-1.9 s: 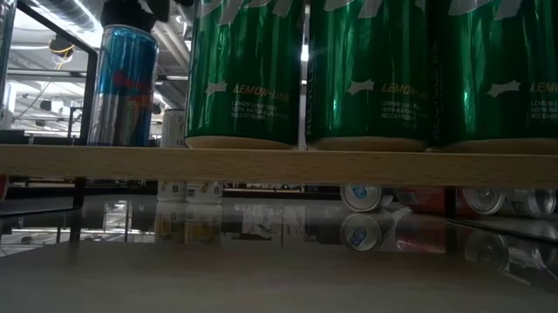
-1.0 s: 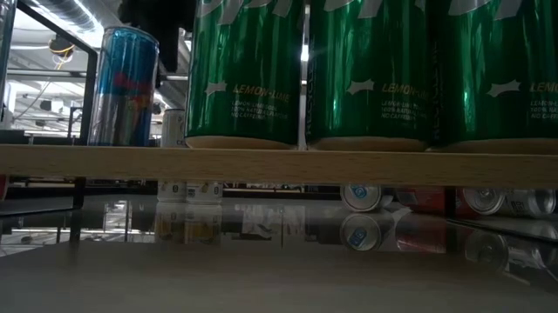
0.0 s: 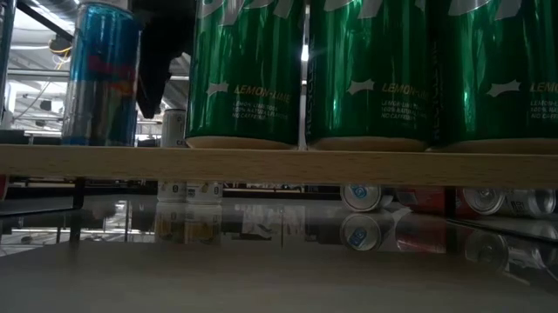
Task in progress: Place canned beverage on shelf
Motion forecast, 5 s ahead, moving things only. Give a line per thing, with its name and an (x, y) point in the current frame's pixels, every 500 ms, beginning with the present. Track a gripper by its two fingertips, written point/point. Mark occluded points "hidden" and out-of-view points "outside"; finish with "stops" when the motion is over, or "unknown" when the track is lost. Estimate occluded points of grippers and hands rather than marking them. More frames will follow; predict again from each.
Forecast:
blue and silver Red Bull can: (102, 78) (87, 70) (87, 70) (78, 64) (53, 56) (47, 54) stops
black robot gripper: (145, 117)/(153, 117) (143, 115)/(151, 116) (170, 116)/(178, 118) (166, 111)/(174, 111) (138, 109)/(146, 109) outside outside outside outside outside outside

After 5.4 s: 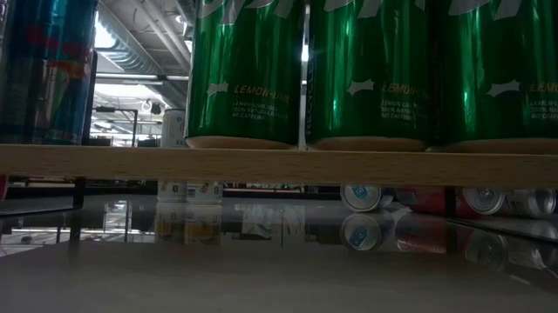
pinkish red can: (447, 195) (447, 195) (447, 195) (446, 195) (445, 195) (440, 195) (431, 195) (426, 194) (415, 193) (403, 192) (397, 192)
silver can with blue tab: (365, 192) (365, 192) (365, 192) (365, 192) (365, 192) (361, 192) (347, 192) (329, 191) (307, 191) (287, 190) (268, 190)

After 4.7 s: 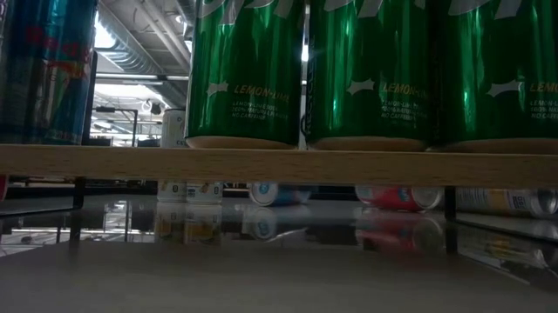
silver can with blue tab: (280, 190) (261, 190) (254, 190) stops

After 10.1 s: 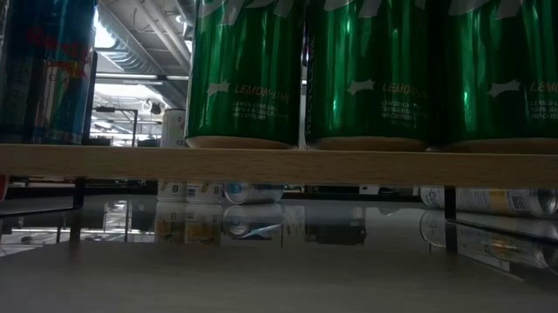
pinkish red can: hidden hidden hidden hidden (326, 76) (322, 78) (316, 79) (310, 81) (309, 83) stops

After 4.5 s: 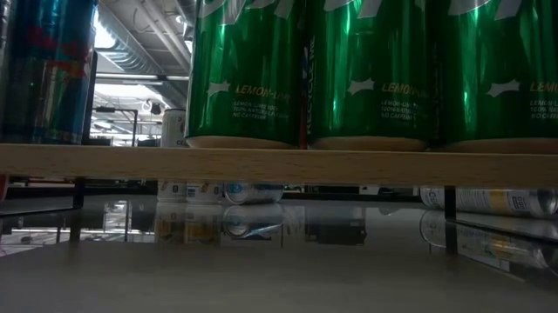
black robot gripper: outside outside outside outside outside outside outside outside outside (151, 63)/(172, 58) (80, 83)/(100, 75)

